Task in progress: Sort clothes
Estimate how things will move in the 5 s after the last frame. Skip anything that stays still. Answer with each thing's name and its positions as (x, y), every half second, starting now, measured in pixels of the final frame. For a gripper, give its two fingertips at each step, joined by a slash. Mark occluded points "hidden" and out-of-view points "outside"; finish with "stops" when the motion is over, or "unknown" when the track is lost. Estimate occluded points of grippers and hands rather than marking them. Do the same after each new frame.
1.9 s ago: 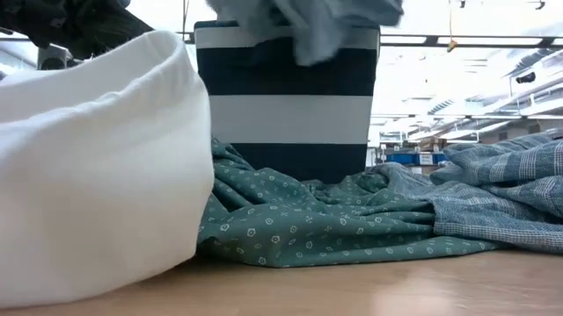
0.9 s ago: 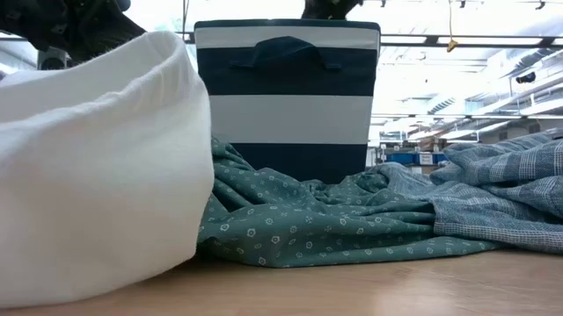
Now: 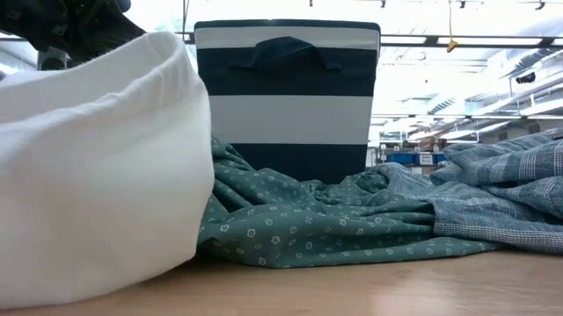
blue plaid shirt: (497, 193) (497, 193) (499, 193) (506, 160) (462, 88) (410, 79) (358, 70) (350, 70) (353, 72) stops
robot's right gripper: outside (514, 75)/(527, 78) (540, 180)/outside (504, 68)/(504, 69) outside outside outside (319, 70)/(321, 71) (321, 25)/(329, 35) outside (459, 83)/(467, 86)

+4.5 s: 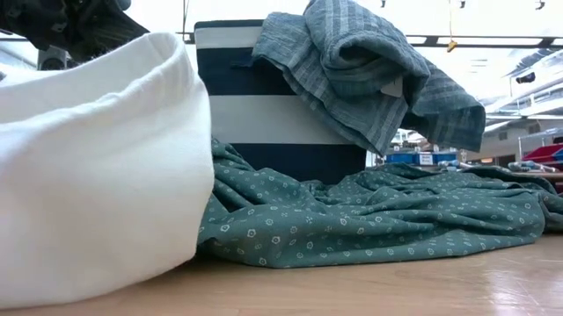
blue plaid shirt: (356, 75) (356, 75) (356, 64) (356, 47) (354, 30) (312, 39) hidden hidden hidden hidden hidden
robot's right gripper: outside (459, 83)/(467, 86) (402, 167)/(412, 164) (364, 90)/(364, 90) outside (259, 30)/(259, 30) (262, 143)/(262, 143) (269, 111)/(270, 111) (322, 12)/(328, 22) (419, 12)/(417, 26) (424, 146)/(417, 150)

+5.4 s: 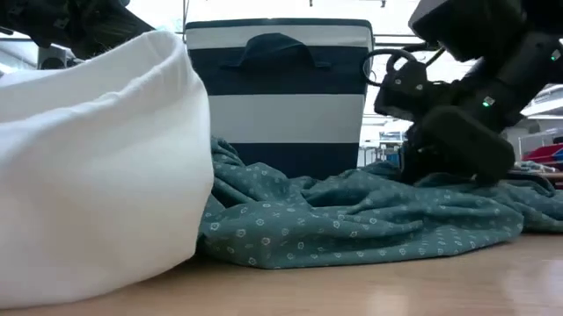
green floral garment: (357, 214) (351, 152) (285, 97) (242, 37) (255, 42) (255, 47) (255, 47) (255, 47) (255, 47) (255, 39) (271, 33)
robot's left gripper: (177, 61)/(173, 46) (177, 61)/(173, 46) (177, 61)/(173, 46) (177, 61)/(173, 46) (176, 66)/(172, 52) (177, 67)/(173, 54) (177, 68)/(173, 54) (181, 82)/(181, 74) (197, 52)/(197, 52) outside outside
robot's right gripper: (382, 230)/(382, 227) (352, 30)/(352, 30) outside outside outside (298, 77)/(303, 80) (322, 37)/(330, 48) outside outside (474, 76)/(474, 91) (444, 134)/(443, 156)

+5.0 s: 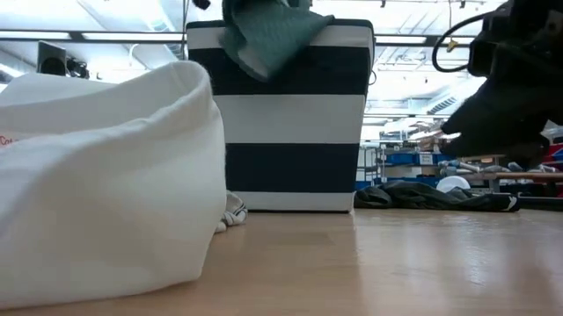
green floral garment: (271, 33) (274, 28) (271, 25) (269, 25) (266, 24) stops
robot's left gripper: outside outside (268, 9)/(268, 9) (296, 71)/(297, 70) (278, 150)/(282, 146) (288, 81)/(293, 75) outside outside (167, 23)/(158, 5) (158, 45)/(148, 28) (157, 45)/(146, 28)
robot's right gripper: (444, 134)/(443, 156) (445, 137)/(443, 157) (447, 146)/(444, 162) (439, 153)/(438, 167) (440, 153)/(439, 167) (440, 153)/(439, 168) (429, 149)/(429, 163) (411, 35)/(403, 55) (460, 15)/(446, 37) (474, 60)/(462, 74) (473, 82)/(464, 92)

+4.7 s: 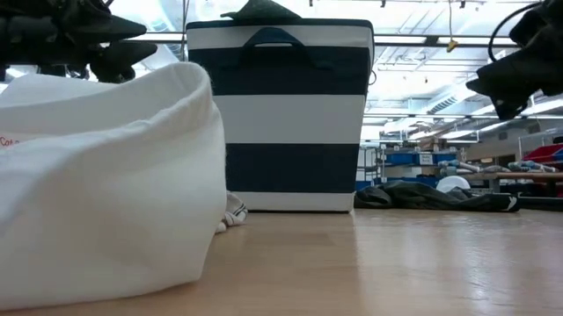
black garment: (433, 197) (433, 197) (433, 197) (433, 197) (433, 197) (433, 197) (433, 195) (441, 165) (448, 134) hidden hidden
robot's left gripper: (157, 47)/(146, 31) (157, 45)/(146, 28) (157, 44)/(147, 27) (160, 26)/(150, 8) (187, 26)/(182, 11) outside outside (142, 8)/outside (146, 20)/(142, 3) (152, 64)/(152, 52) (155, 89)/(154, 77)
robot's right gripper: (476, 76)/(466, 88) (473, 82)/(464, 92) (473, 80)/(464, 90) (457, 9)/(452, 22) (431, 32)/(436, 37) (409, 120)/(417, 122) (403, 182)/(411, 182) (428, 185)/(428, 185) (431, 72)/(431, 72) outside outside

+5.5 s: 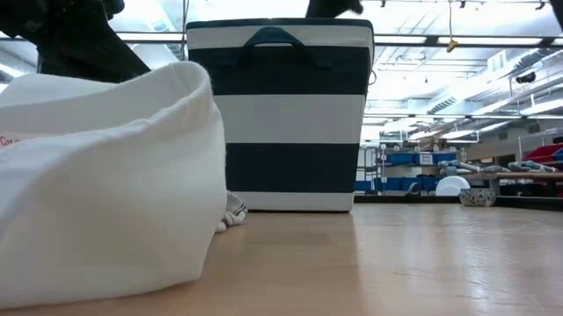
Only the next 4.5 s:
red cloth: hidden hidden hidden hidden (541, 136) (401, 31) hidden hidden hidden hidden
robot's left gripper: (154, 89)/(153, 78) (154, 89)/(153, 77) (157, 79)/(155, 65) (159, 75)/(157, 60) (158, 74)/(155, 58) (137, 97)/(130, 83) (120, 96)/(108, 78) (117, 85)/(101, 61) (110, 89)/(91, 60) (117, 118)/(94, 89)
robot's right gripper: (306, 23)/(312, 30) outside outside outside outside outside outside (284, 36)/(293, 44) outside/(363, 3) outside/(427, 8)

